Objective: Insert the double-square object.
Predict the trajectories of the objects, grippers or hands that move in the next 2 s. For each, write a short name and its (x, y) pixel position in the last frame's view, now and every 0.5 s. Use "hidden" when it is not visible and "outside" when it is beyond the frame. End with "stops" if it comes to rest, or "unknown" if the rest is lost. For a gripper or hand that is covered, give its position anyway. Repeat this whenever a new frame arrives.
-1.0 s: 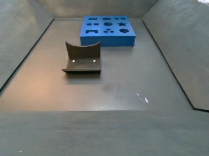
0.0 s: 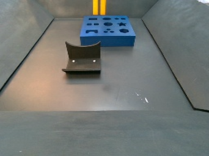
yellow double-square peg: (99, 3) (96, 4) (94, 6) (93, 8) (92, 10)

